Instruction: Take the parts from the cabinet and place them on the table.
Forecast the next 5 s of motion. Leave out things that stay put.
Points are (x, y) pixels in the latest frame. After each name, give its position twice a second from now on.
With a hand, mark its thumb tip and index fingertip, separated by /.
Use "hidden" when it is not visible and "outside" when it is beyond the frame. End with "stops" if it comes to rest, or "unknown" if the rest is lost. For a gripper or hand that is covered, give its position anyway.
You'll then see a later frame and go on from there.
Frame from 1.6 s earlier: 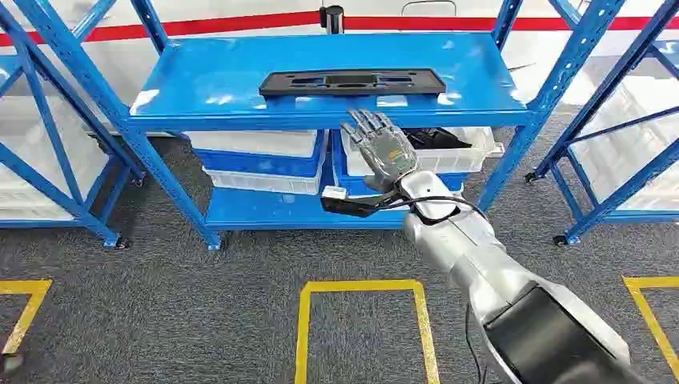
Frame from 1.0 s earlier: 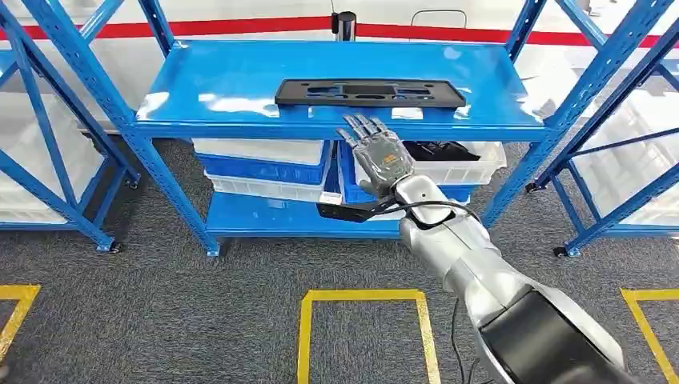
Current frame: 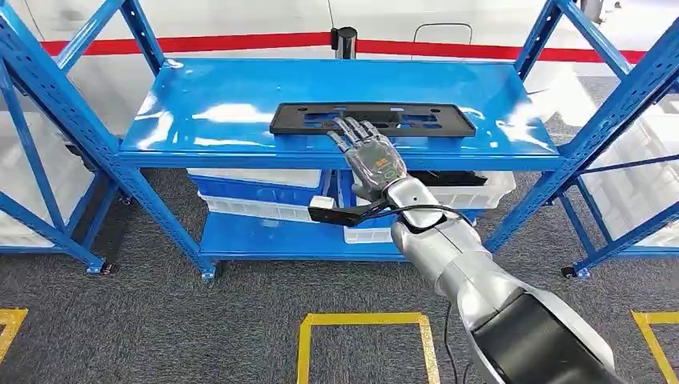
black plastic license plate holder: (372, 119) (362, 137) (351, 153) (341, 164) (337, 172) (333, 176) (307, 122) (281, 51) (301, 69) (314, 72) (317, 64)
right robot hand: (353, 172)/(329, 133) (355, 172)/(332, 131) (360, 172)/(338, 130) (367, 177)/(346, 133) (369, 187)/(353, 150) (372, 188)/(360, 164) (368, 135)/(354, 113) (368, 76)/(354, 52) (380, 92)/(368, 70) (392, 97)/(381, 77) (396, 93)/(386, 73)

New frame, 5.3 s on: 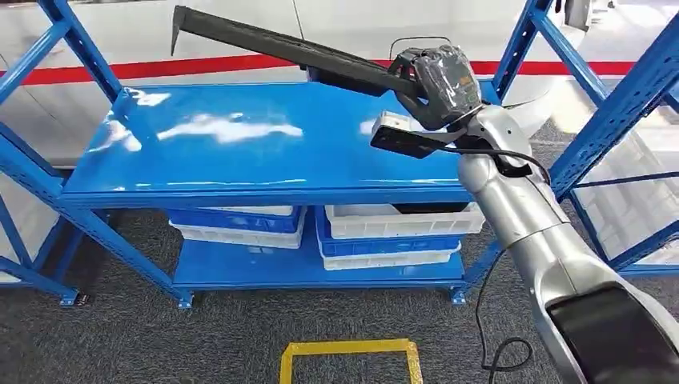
black plastic license plate holder: (319, 59) (308, 58) (313, 56) (308, 66) (314, 72) (319, 76) (324, 80) (320, 77) (313, 81) (311, 72) (341, 58)
right robot hand: (399, 90)/(389, 69) (387, 90)/(377, 70) (392, 89)/(381, 69) (384, 97)/(373, 76) (390, 100)/(380, 81) (394, 104)/(384, 85) (398, 108)/(387, 89) (395, 106)/(384, 87) (387, 111)/(376, 91) (386, 103)/(376, 82) (413, 94)/(404, 73)

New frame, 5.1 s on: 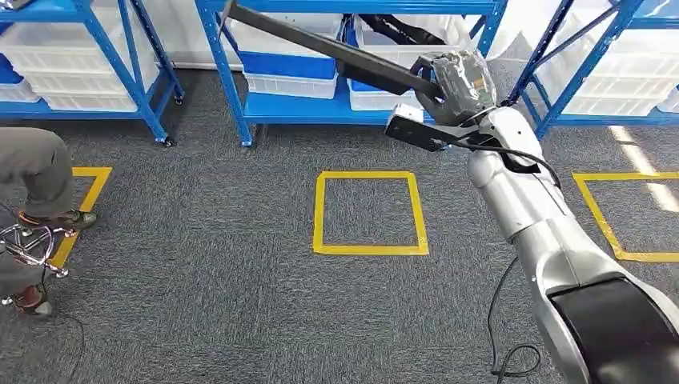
black plastic license plate holder: (349, 55) (356, 53) (365, 49) (373, 46) (382, 42) (390, 40) (400, 43) (415, 44) (432, 41) (445, 38) (453, 38)
right robot hand: (420, 92)/(411, 71) (426, 89)/(417, 69) (434, 87)/(425, 67) (442, 86)/(433, 65) (450, 84)/(440, 63) (458, 81)/(451, 60) (467, 85)/(460, 63) (481, 87)/(475, 64) (499, 83)/(493, 60) (513, 81)/(508, 58) (521, 81)/(515, 59)

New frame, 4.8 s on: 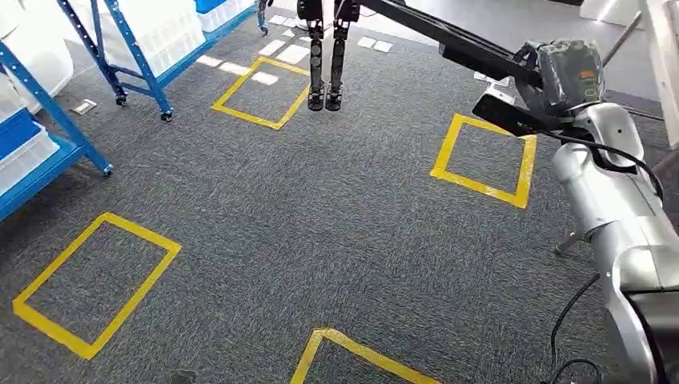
black plastic license plate holder: (451, 37) (455, 38) (446, 40) (444, 40) (445, 42) (459, 48) (472, 55) (493, 66) (535, 92) (542, 109) (542, 110)
right robot hand: (520, 81)/(515, 58) (523, 82)/(517, 59) (512, 83)/(506, 59) (508, 82)/(501, 59) (506, 82)/(500, 59) (516, 86)/(510, 64) (526, 90)/(520, 68) (541, 98)/(536, 77) (574, 120)/(568, 101) (578, 132)/(573, 113) (578, 133)/(573, 114)

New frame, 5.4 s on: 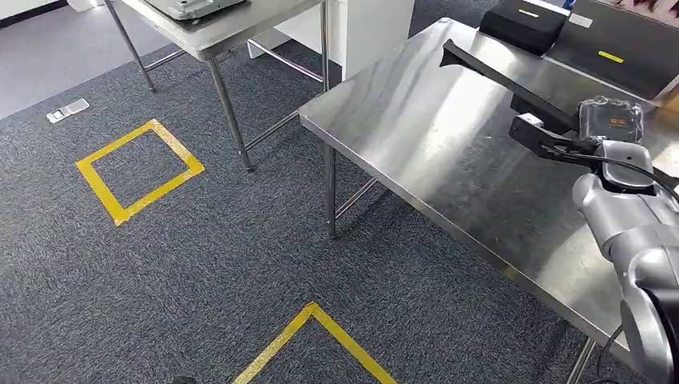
black plastic license plate holder: (543, 110) (548, 108) (527, 169) (516, 195) stops
right robot hand: (579, 133)/(574, 114) (585, 132)/(581, 109) (587, 135)/(596, 90) (590, 136)/(599, 92) (609, 140)/(621, 93) outside outside outside outside outside outside

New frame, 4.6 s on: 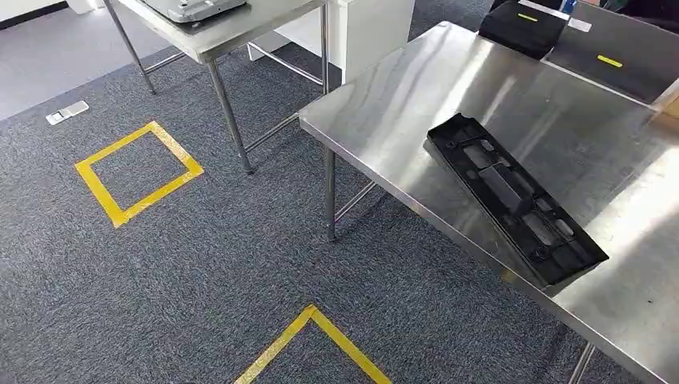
black plastic license plate holder: (516, 198) (513, 198) (510, 197) (463, 179) (356, 129) (164, 106) (13, 146) hidden hidden hidden hidden
human hand on the right: outside outside (462, 57)/(473, 68) (411, 76)/(420, 85) (300, 60)/(307, 68) (211, 7)/(216, 15) outside outside outside outside outside
human hand on the left: outside outside outside outside (253, 12)/(248, 18) (175, 28)/(169, 38) outside outside outside outside outside

